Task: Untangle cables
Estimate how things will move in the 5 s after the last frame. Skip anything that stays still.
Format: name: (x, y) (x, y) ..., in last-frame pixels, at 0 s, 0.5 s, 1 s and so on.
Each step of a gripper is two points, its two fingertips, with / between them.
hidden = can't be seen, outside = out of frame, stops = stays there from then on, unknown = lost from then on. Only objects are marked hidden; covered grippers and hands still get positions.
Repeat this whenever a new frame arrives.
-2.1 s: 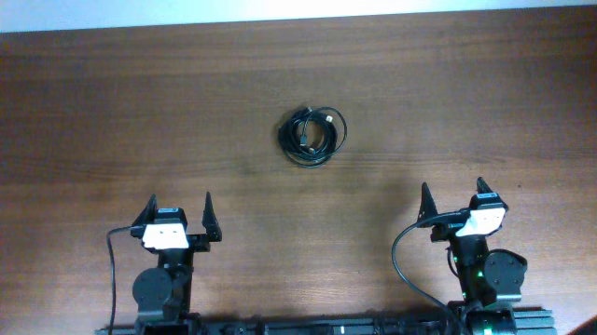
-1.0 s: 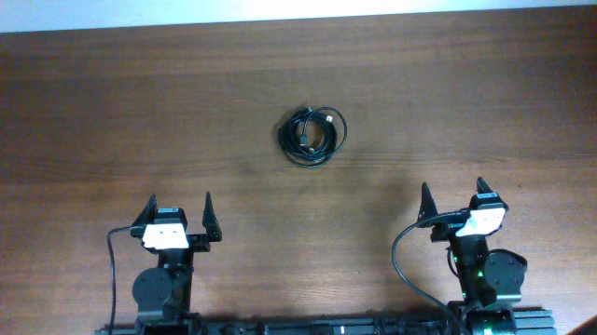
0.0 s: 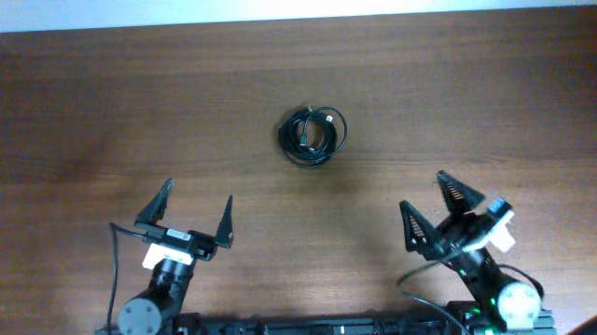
thin black cable: (316, 135) (316, 135) (315, 129) (329, 117) (368, 112) (313, 146) (313, 132) (312, 136) (311, 139) (277, 132) (191, 108)
robot's left gripper: (173, 180)/(229, 196) (213, 126)/(250, 124) (219, 138)/(253, 126) (218, 137)/(252, 125) (272, 123)/(293, 128) (312, 89)/(315, 123) (312, 95)/(315, 121) (312, 99)/(314, 115) (315, 105)/(315, 111) (315, 110)/(315, 110) outside
robot's right gripper: (404, 198)/(437, 174) (400, 145)/(436, 135) (328, 130)/(350, 132) outside outside (287, 18)/(287, 19) (288, 8)/(288, 8) (288, 8)/(288, 8) (285, 9)/(285, 9) (290, 3)/(290, 3) (399, 71)/(444, 100)

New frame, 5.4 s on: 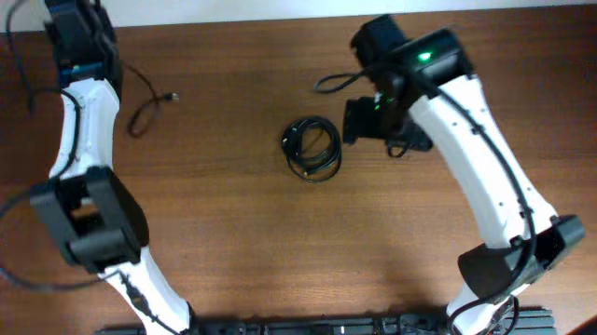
thin black cable: (123, 88) (113, 77) (102, 65) (91, 54) (95, 54) (97, 54) stops
black cable with small plugs: (312, 146) (312, 146) (312, 146) (312, 146) (312, 146) (312, 146) (312, 146) (312, 146) (312, 146) (314, 138) (316, 102)
robot's left gripper: (65, 9)/(68, 9) (153, 105)/(190, 95) (191, 100)/(192, 100) (105, 47)/(148, 44) (159, 64)/(189, 66) (159, 56)/(159, 56) (115, 49)/(160, 52) (287, 124)/(322, 136) (309, 151)/(328, 164) (314, 151)/(323, 158) (336, 79)/(336, 79)
robot's right gripper: (357, 139)/(407, 144) (325, 164)/(371, 165) (316, 168)/(362, 167) (315, 169)/(361, 168) (316, 169)/(361, 169) (316, 171)/(362, 170) (315, 166)/(362, 165) (425, 136)/(471, 158) stops

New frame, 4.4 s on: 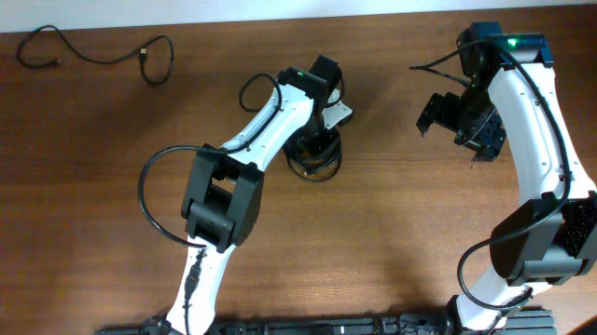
black cable with small plugs: (312, 146) (323, 108) (289, 79) (140, 104) (79, 132) (93, 144) (105, 164) (109, 171) (93, 166) (75, 157) (68, 152)
black cable with large plugs: (312, 150) (315, 145) (298, 128) stops
robot's left gripper: (313, 148)/(324, 156) (333, 98)/(333, 98) outside outside outside (54, 99)/(54, 99) (84, 147)/(102, 131) (83, 146)/(118, 116) (139, 139)/(141, 137) (102, 120)/(102, 120) (110, 130)/(119, 125)

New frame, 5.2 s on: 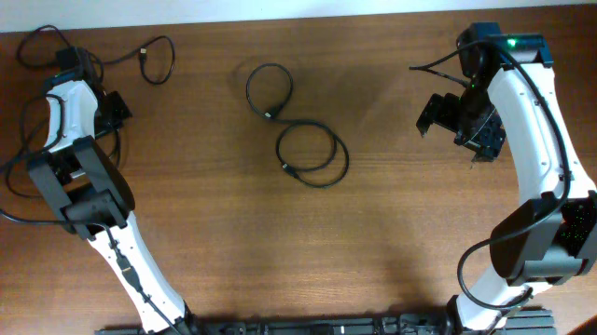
black cable with small plugs: (67, 152) (64, 132) (76, 127) (82, 126) (82, 122) (82, 116) stops
black cable with large plugs: (299, 129) (299, 129) (299, 129) (299, 129) (299, 129) (299, 129) (299, 129) (300, 130) (298, 126) (228, 69) (101, 105)
robot's left gripper: (114, 127)/(114, 127) (126, 110)/(126, 110) (76, 84)/(119, 73) (35, 181)/(55, 157) (51, 142)/(51, 141) (8, 161)/(27, 121) (255, 62)/(291, 79) (308, 109)/(319, 139) (307, 127)/(307, 127) (203, 36)/(203, 36) outside

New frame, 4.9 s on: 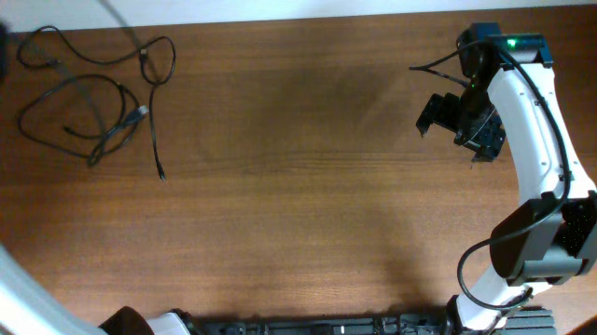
black cable with large plugs: (110, 93) (42, 181) (39, 205) (43, 205) (47, 203) (52, 201) (54, 204) (54, 215) (54, 226) stops
robot's left gripper: (17, 26)/(17, 26) outside outside (39, 184)/(53, 156) (43, 198)/(48, 171) (57, 196)/(63, 172) (43, 184)/(43, 184) (44, 180)/(44, 180) (12, 248)/(23, 240) (30, 160)/(37, 145) (132, 69)/(191, 71)

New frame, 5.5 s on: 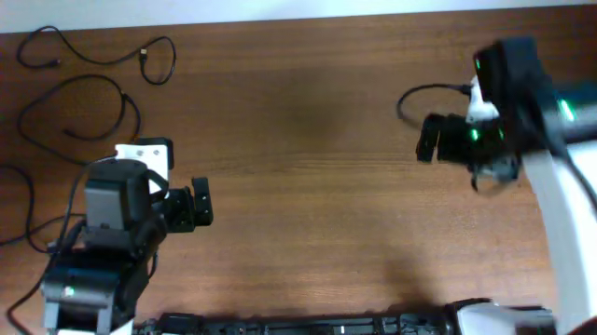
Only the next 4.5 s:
robot's left gripper: (148, 182)/(206, 179) (162, 182)/(215, 179) (162, 174)/(217, 171) (162, 174)/(217, 171) (162, 174)/(217, 171) (162, 174)/(217, 171) (162, 174)/(217, 171) (169, 191)/(222, 190) (171, 192)/(222, 195) (158, 196)/(209, 195)
robot's right gripper: (421, 152)/(475, 165) (484, 236)/(549, 234) (473, 228)/(540, 220) (478, 227)/(546, 223) (423, 187)/(477, 174) (427, 183)/(475, 181) stops

